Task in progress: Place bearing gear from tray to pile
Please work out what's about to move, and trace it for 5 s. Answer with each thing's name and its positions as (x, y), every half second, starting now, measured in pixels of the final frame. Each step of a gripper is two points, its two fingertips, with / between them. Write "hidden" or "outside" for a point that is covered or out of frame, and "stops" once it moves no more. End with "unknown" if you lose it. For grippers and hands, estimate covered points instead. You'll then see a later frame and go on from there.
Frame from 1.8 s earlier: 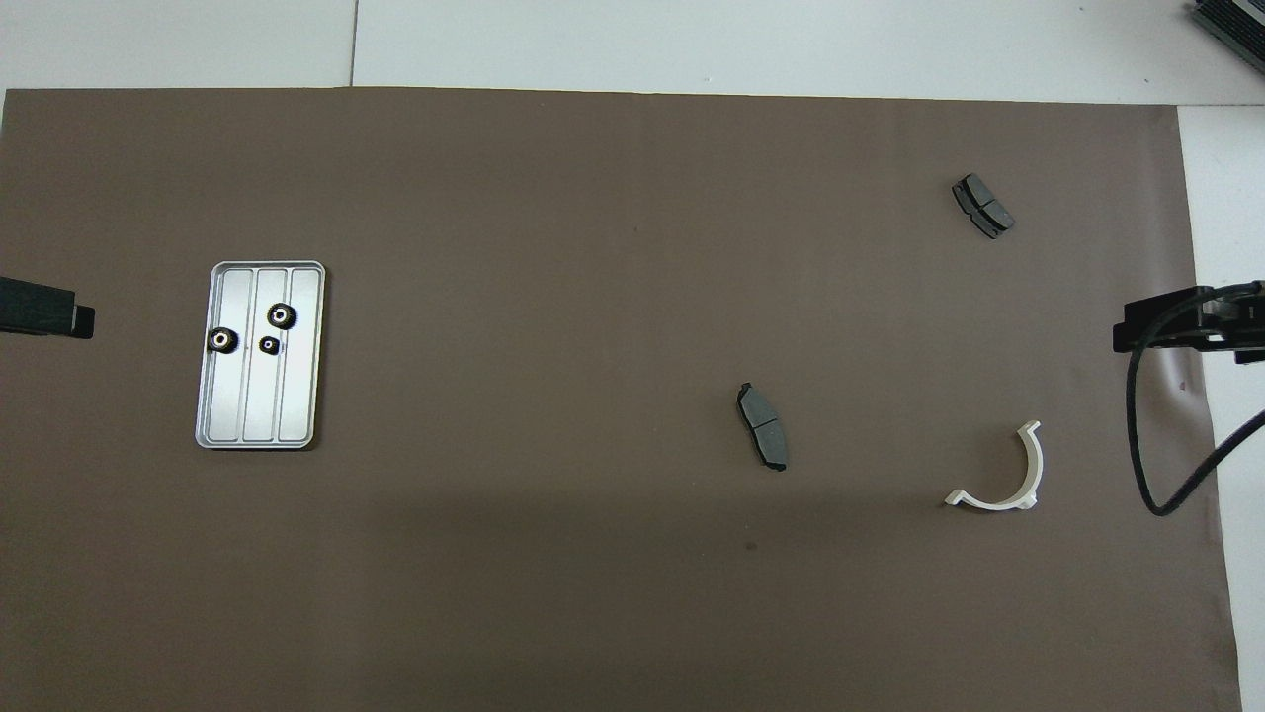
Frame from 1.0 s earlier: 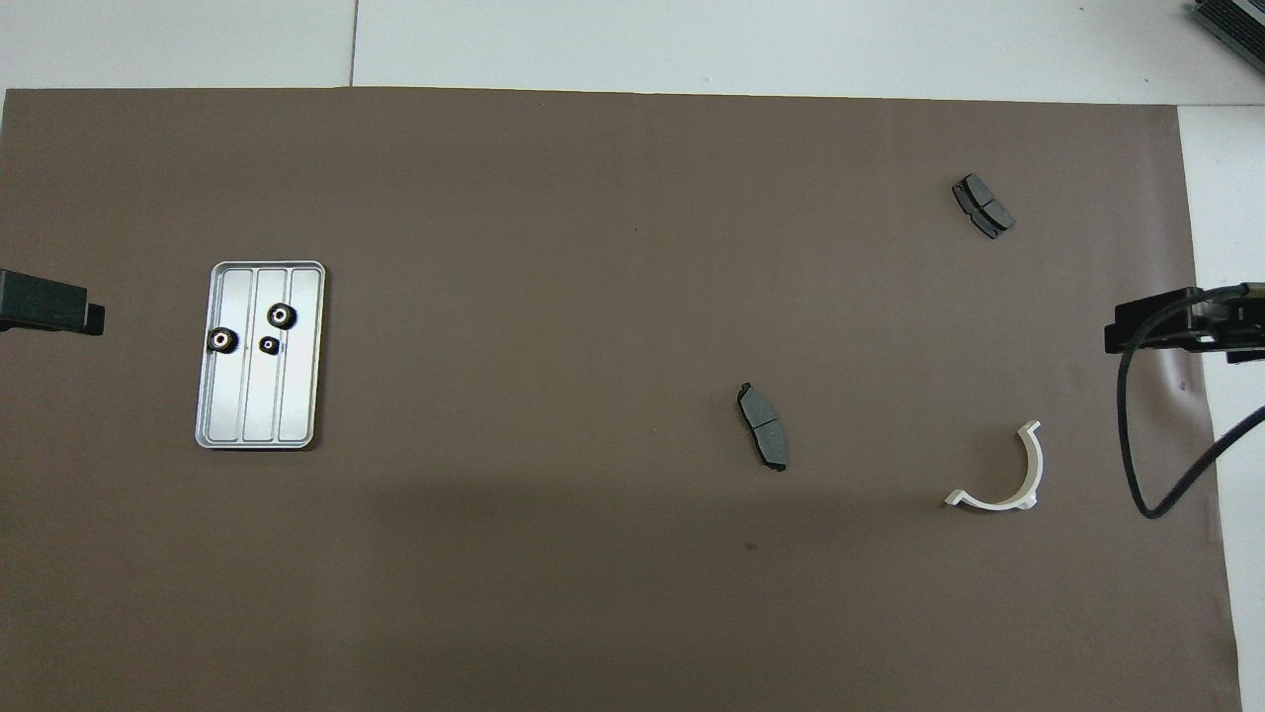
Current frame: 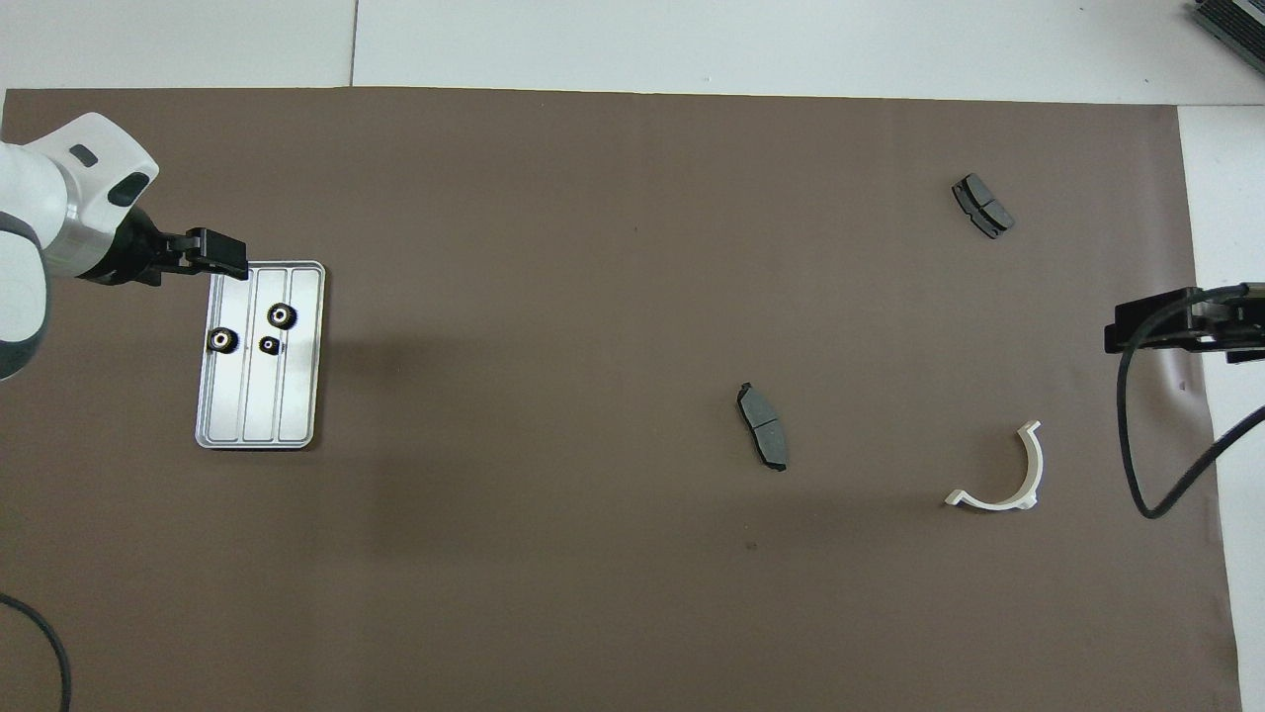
black bearing gear: (283, 314) (283, 314) (283, 314) (283, 314) (283, 314) (283, 314) (283, 314) (283, 314) (283, 314) (299, 300) (397, 299)
robot's left gripper: (239, 268)/(157, 274) (263, 267)/(183, 276) (289, 282)/(210, 290) (286, 289)/(207, 297) (298, 294)/(225, 298) (298, 296)/(233, 301) (299, 310)/(248, 313) (302, 315)/(257, 318) (293, 314)/(268, 316) (290, 301)/(264, 305) (399, 317)/(372, 326)

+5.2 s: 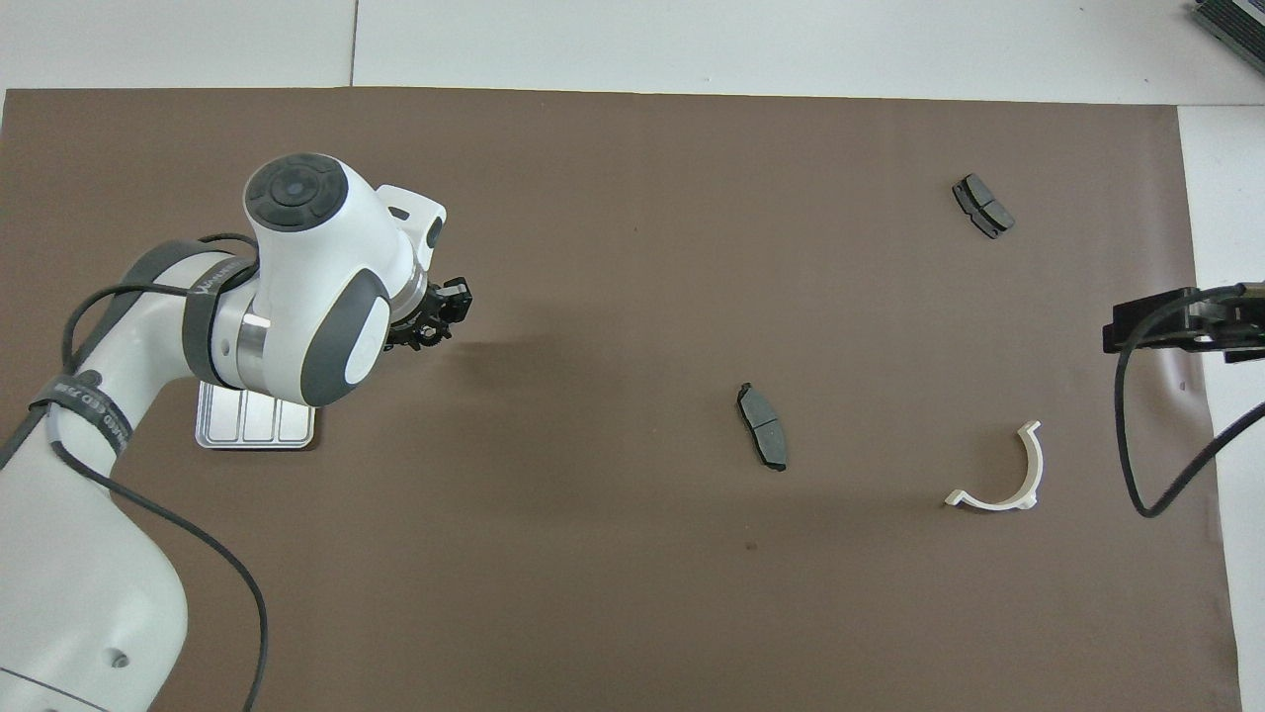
black bearing gear: (457, 305) (536, 314) hidden hidden (573, 358) (573, 358) (573, 358) hidden hidden hidden hidden
robot's left gripper: (445, 329)/(419, 339) (534, 337)/(512, 352) (583, 342)/(562, 358) (597, 326)/(541, 368) (435, 278)/(368, 306) (319, 305)/(249, 313) (293, 338)/(230, 341) (292, 346)/(238, 349) (284, 340)/(244, 343) (287, 342)/(252, 345) (287, 345)/(258, 348)
robot's right gripper: (1228, 347)/(1114, 338) (1226, 349)/(1113, 340) (1226, 349)/(1112, 340) (1224, 350)/(1111, 341) (1155, 343)/(1047, 339) (938, 317)/(842, 315) (755, 320)/(672, 309) (630, 352)/(555, 345) (614, 338)/(544, 334) (600, 337)/(557, 336) (600, 344)/(559, 343)

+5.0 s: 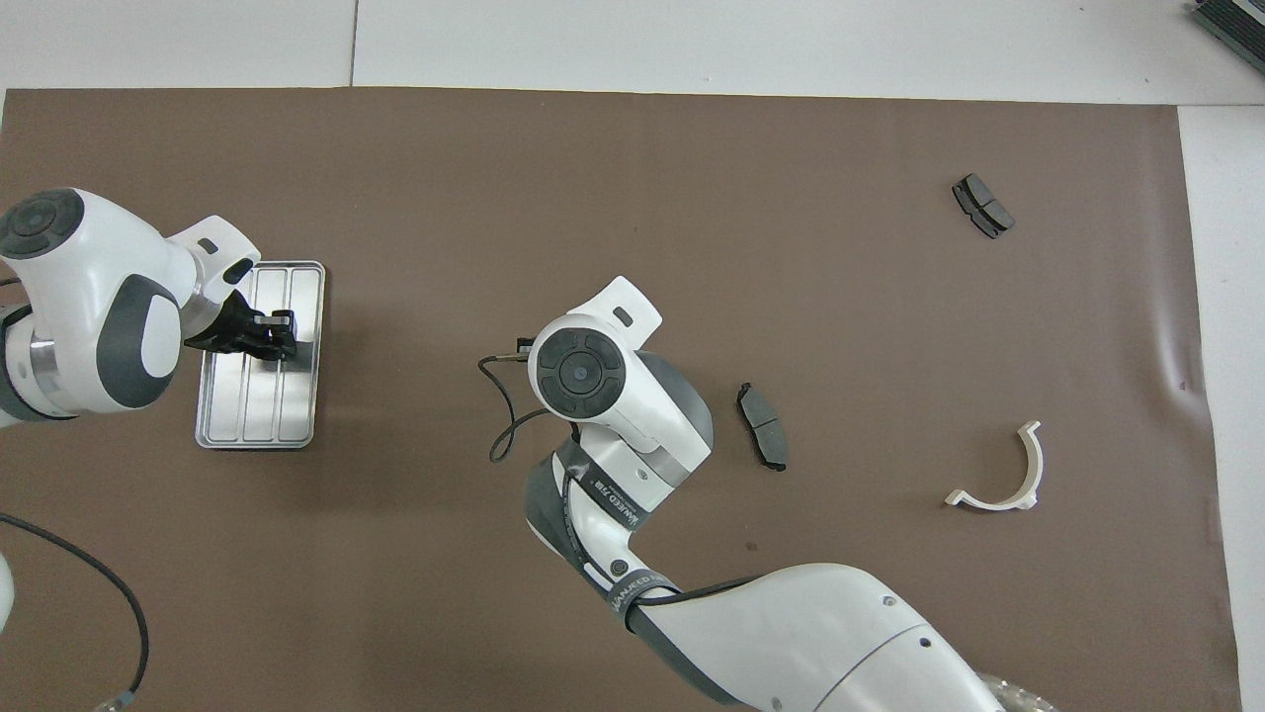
small black bearing gear: (269, 344) (269, 344) hidden hidden hidden hidden hidden (621, 366) stops
robot's left gripper: (287, 345)/(258, 348) (279, 340)/(262, 342) (279, 314)/(260, 317) (374, 318)/(357, 325) (466, 325)/(451, 336) (581, 331)/(568, 345) (626, 359)/(594, 388) (530, 299)/(472, 342) (306, 274)/(240, 301) (251, 308)/(186, 320) (245, 324)/(182, 338)
robot's right gripper: (601, 344)/(559, 343) (596, 358)/(555, 359) (594, 359)/(569, 360) (600, 347)/(575, 347) (725, 276)/(696, 273) (881, 241)/(852, 240) (950, 270)/(924, 270) (947, 303)/(923, 302) (962, 287)/(895, 286) (913, 270)/(838, 265) (760, 296)/(686, 290)

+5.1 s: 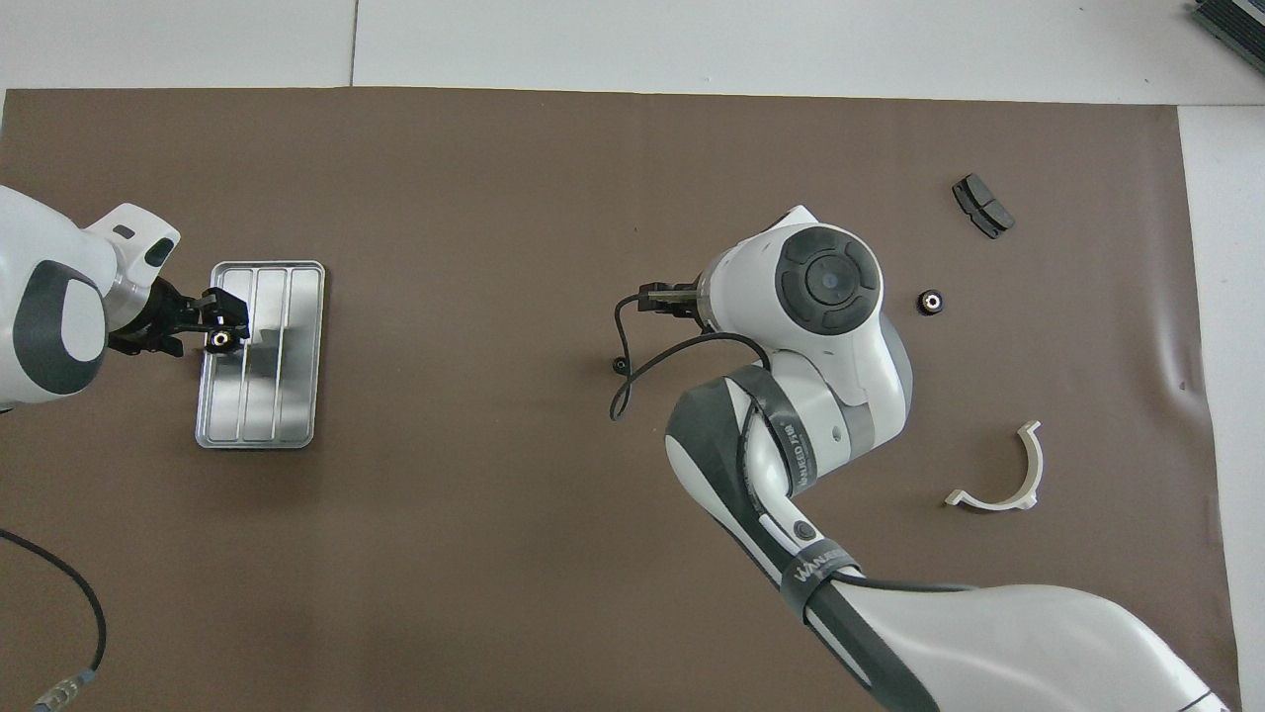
small black bearing gear: (621, 366) hidden hidden hidden hidden hidden hidden hidden hidden (923, 370) hidden
black bearing gear: (223, 340) (223, 340) (223, 340) (223, 340) (223, 340) (222, 332) (265, 301) hidden hidden hidden hidden
robot's left gripper: (239, 329)/(177, 347) (237, 316)/(182, 354) (228, 296)/(189, 348) (234, 304)/(205, 359) (238, 314)/(217, 356) (232, 321)/(221, 344) (275, 292)/(263, 316) (464, 313)/(455, 338) (598, 348)/(592, 373) (642, 368)/(628, 414) (550, 311)/(521, 376)
robot's right gripper: (731, 309)/(658, 304) (649, 359)/(580, 358) (647, 365)/(590, 368) (642, 363)/(599, 365) (629, 361)/(610, 361) (636, 351)/(618, 350) (784, 292)/(765, 290) (904, 314)/(885, 315) (938, 355)/(920, 357) (960, 356)/(902, 363) (963, 320)/(890, 327)

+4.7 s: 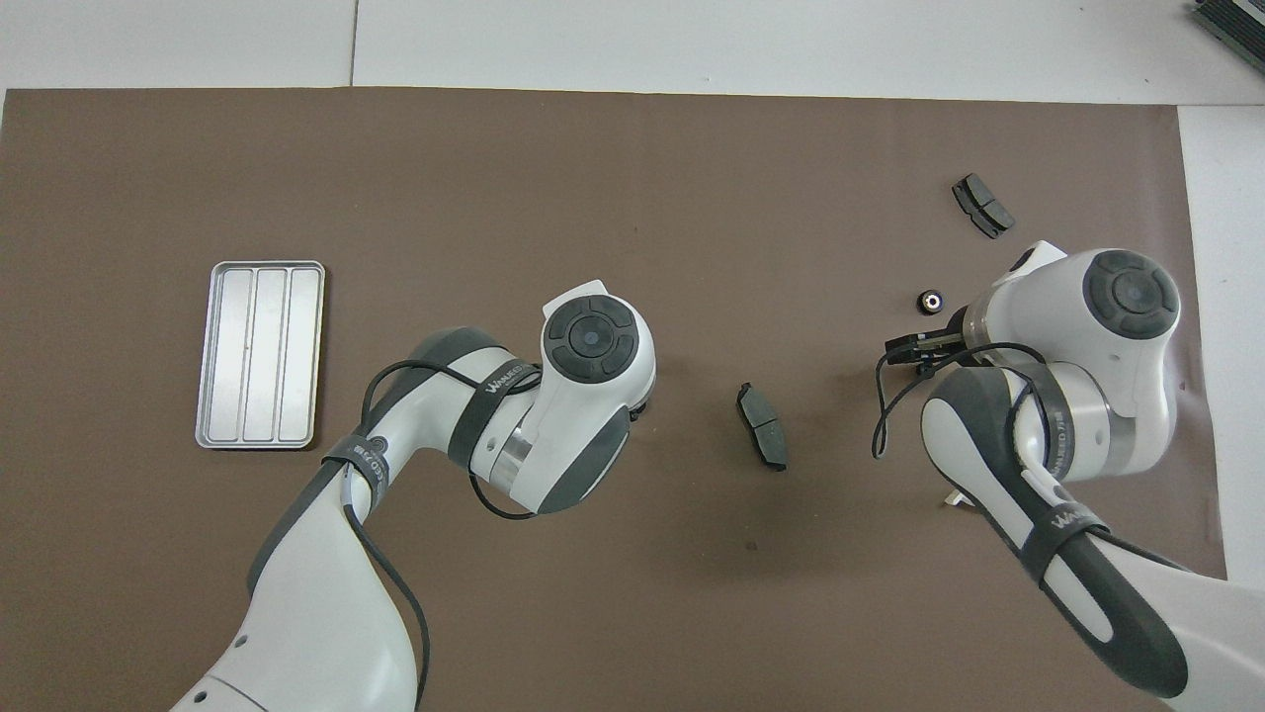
robot's left gripper: (629, 356)/(608, 421) (452, 272)/(414, 335) (278, 243)/(214, 300) (173, 257)/(86, 293) (84, 279)/outside (38, 331)/outside (108, 345)/outside (122, 327)/(9, 326) (122, 305)/(9, 305) (144, 315)/(34, 314) (146, 315)/(36, 314)
robot's right gripper: (969, 343)/(899, 351) (930, 310)/(854, 315) (826, 326)/(749, 327) (719, 353)/(645, 353) (660, 386)/(592, 388) (666, 387)/(598, 390) (662, 391)/(607, 394) (659, 393)/(613, 395) (660, 394)/(615, 397) (653, 395)/(628, 396) (673, 362)/(647, 362)

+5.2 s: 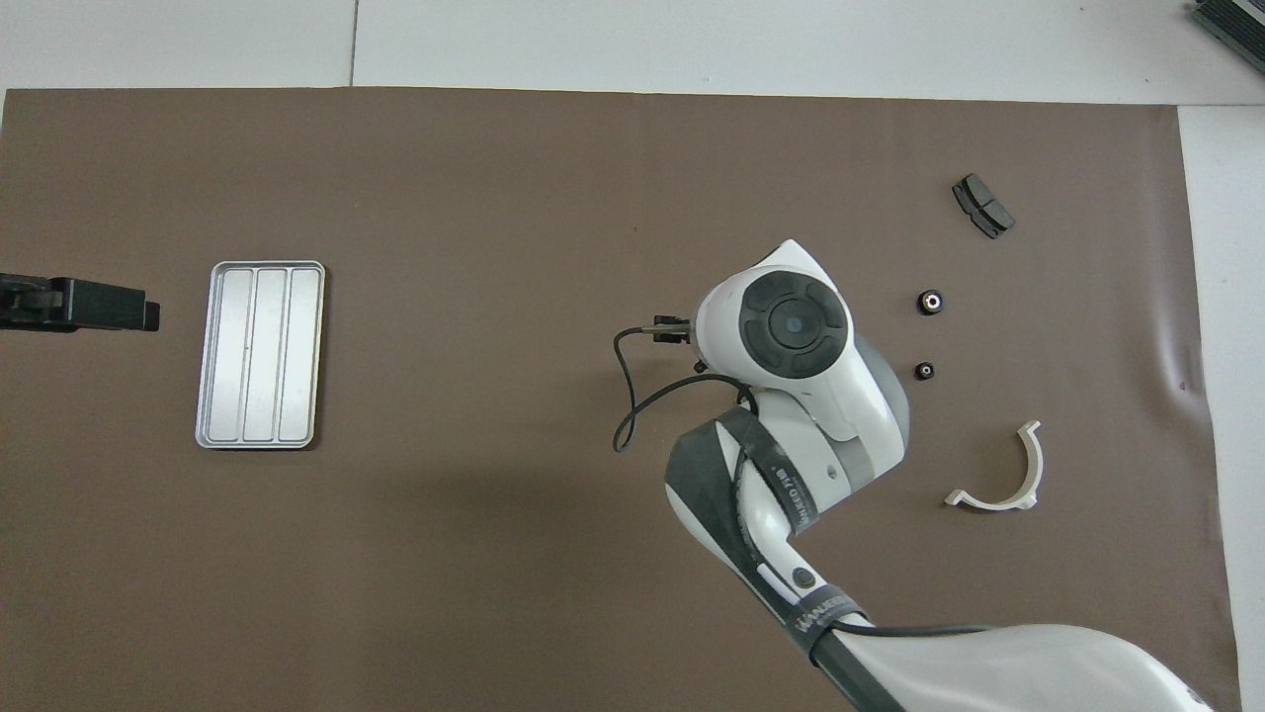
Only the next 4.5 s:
robot's left gripper: (146, 315)/(36, 314) (126, 319)/(6, 312) (158, 326)/(40, 319) (169, 335)/(53, 329) (169, 345)/(56, 342) (178, 367)/(66, 364) stops
robot's right gripper: (728, 329)/(701, 328) (879, 284)/(852, 284) (891, 303)/(866, 303) (905, 298)/(855, 298) (976, 260)/(898, 257) (1069, 269)/(975, 262) (1168, 323)/(1061, 311) (1199, 346)/(1087, 335) (1185, 367)/(1074, 358) (1188, 371)/(1077, 362)

